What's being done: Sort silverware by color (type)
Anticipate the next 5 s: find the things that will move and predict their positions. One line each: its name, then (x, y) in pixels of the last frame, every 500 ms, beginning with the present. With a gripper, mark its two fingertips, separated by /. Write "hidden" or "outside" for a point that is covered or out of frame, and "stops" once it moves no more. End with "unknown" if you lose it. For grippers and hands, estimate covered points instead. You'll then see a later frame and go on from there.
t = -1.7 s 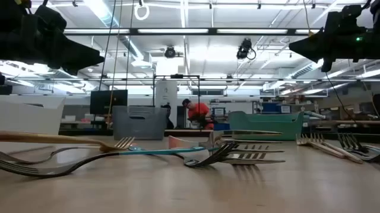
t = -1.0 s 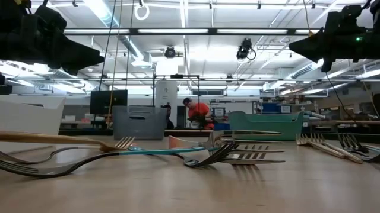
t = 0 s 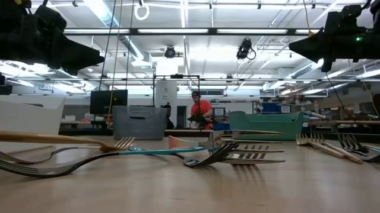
robot's left gripper: (104, 61)/(100, 55) (104, 61)/(100, 55) (104, 61)/(100, 55) (104, 57)/(100, 47) (104, 43)/(100, 31) (114, 52)/(112, 41) (125, 59)/(125, 48) (120, 69)/(123, 58) (151, 63)/(148, 55) (175, 86)/(169, 79) (155, 92)/(150, 83)
robot's right gripper: (289, 47)/(289, 49) (289, 47)/(289, 49) (289, 47)/(289, 49) (289, 47)/(289, 48) (291, 37)/(291, 40) (285, 43)/(284, 46) (275, 62)/(275, 64) (268, 68)/(268, 70) (257, 67)/(257, 69) (262, 72)/(262, 74) (269, 69)/(269, 71)

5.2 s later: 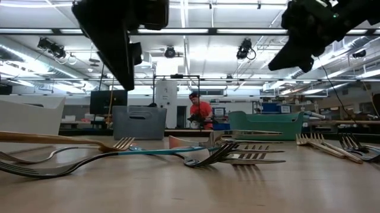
gold fork: (59, 140) (59, 140) (59, 140) (59, 140) (59, 140) (59, 140) (59, 140) (63, 141) (69, 141) (81, 132) (88, 97)
teal-handled fork: (99, 159) (99, 159) (99, 159) (99, 159) (99, 159) (99, 159) (99, 159) (98, 159) (95, 158) (90, 157) (98, 160)
blue-handled fork: (184, 155) (184, 155) (184, 155) (184, 155) (184, 155) (184, 155) (184, 155) (186, 155) (186, 156) (174, 157) (174, 157)
red-handled fork: (224, 146) (224, 146) (224, 146) (224, 146) (224, 146) (224, 146) (224, 146) (225, 146) (222, 146) (209, 149) (209, 149)
robot's left gripper: (133, 89)/(128, 76) (123, 89)/(119, 76) (95, 93)/(96, 81) (75, 96)/(83, 85) (85, 113)/(93, 109) (91, 121)/(106, 116) (76, 143)/(92, 141) (73, 159)/(82, 161) (89, 157)/(91, 158) (102, 150)/(104, 150) (128, 105)/(130, 105)
robot's right gripper: (268, 66)/(268, 68) (265, 43)/(264, 45) (258, 11)/(258, 13) (256, 8)/(257, 9) (254, 4)/(254, 6) (248, 9)/(248, 11) (246, 12)/(247, 13) (246, 12)/(247, 13) (246, 12)/(247, 14) (246, 12)/(247, 14) (246, 18)/(247, 19)

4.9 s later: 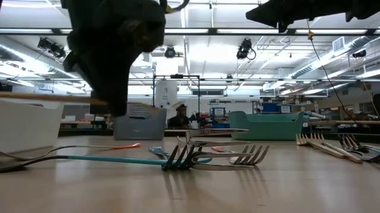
gold fork: (83, 102) (110, 79) (116, 64) (123, 52) (134, 52) (133, 56) (134, 44) (137, 50) (135, 50) (135, 57) (135, 65)
robot's left gripper: (121, 114)/(123, 114) (134, 90)/(135, 89) (140, 78)/(140, 79) (129, 58)/(128, 59) (141, 61)/(141, 62) (142, 65)/(142, 67) (141, 49)/(140, 50) (143, 55)/(143, 56) (143, 56)/(143, 56) (141, 59)/(141, 60) (141, 67)/(141, 68)
robot's right gripper: (246, 15)/(247, 17) (247, 27)/(248, 28) (249, 34)/(249, 36) (249, 37)/(250, 38) (249, 36)/(249, 38) (247, 26)/(248, 29) (245, 29)/(246, 32) (240, 37)/(240, 40) (224, 35)/(225, 37) (233, 15)/(233, 18) (237, 29)/(237, 31)

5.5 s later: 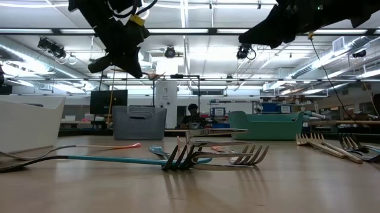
gold fork: (135, 73) (134, 99) (135, 114) (137, 119) (139, 122) (142, 124) stops
robot's left gripper: (141, 77)/(140, 78) (138, 99)/(136, 100) (141, 110)/(139, 111) (141, 118)/(139, 118) (143, 118)/(141, 119) (148, 115)/(141, 118) (147, 108)/(141, 111) (140, 115)/(134, 118) (146, 99)/(142, 102) (159, 86)/(155, 89) (168, 74)/(166, 75)
robot's right gripper: (239, 39)/(239, 40) (240, 37)/(239, 38) (239, 35)/(239, 36) (239, 35)/(239, 36) (239, 33)/(239, 35) (240, 32)/(239, 34) (240, 33)/(239, 35) (240, 32)/(239, 33) (240, 34)/(239, 36) (245, 50)/(244, 51) (262, 77)/(261, 79)

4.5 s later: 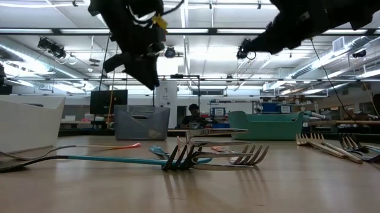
robot's left gripper: (159, 86)/(155, 89) (168, 74)/(166, 75) (158, 71)/(156, 68) (167, 77)/(161, 75) (184, 75)/(176, 75) (176, 84)/(169, 84) (154, 97)/(148, 98) (157, 93)/(151, 96) (157, 102)/(149, 106) (152, 101)/(144, 105) (152, 101)/(144, 105)
robot's right gripper: (245, 50)/(244, 51) (262, 77)/(261, 79) (259, 79)/(259, 80) (270, 90)/(270, 92) (282, 91)/(282, 94) (311, 111)/(309, 112) (309, 135)/(312, 135) (303, 134)/(314, 133) (302, 137)/(313, 136) (294, 145)/(302, 144) (286, 145)/(291, 145)

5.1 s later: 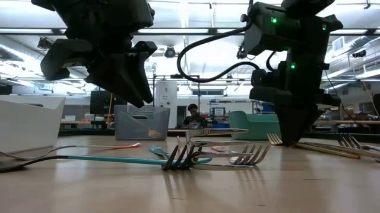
gold fork: (313, 147) (313, 146) (297, 130) (261, 123) (219, 99) (190, 67) (190, 30) (193, 11) (194, 9) (194, 10) (192, 13)
dark silver fork: (361, 147) (374, 143) stops
robot's left gripper: (151, 102)/(143, 106) (147, 105)/(138, 109) (145, 85)/(136, 87) (139, 83)/(128, 82) (142, 91)/(138, 92) (158, 71)/(155, 71) (179, 38)/(178, 34) (193, 8)/outside outside outside outside
robot's right gripper: (286, 146)/(290, 145) (285, 145)/(286, 145) (262, 127)/(262, 127) (232, 118)/(232, 118) (194, 95)/(194, 95) (177, 58)/(177, 59) (183, 12)/(183, 13) outside outside outside outside

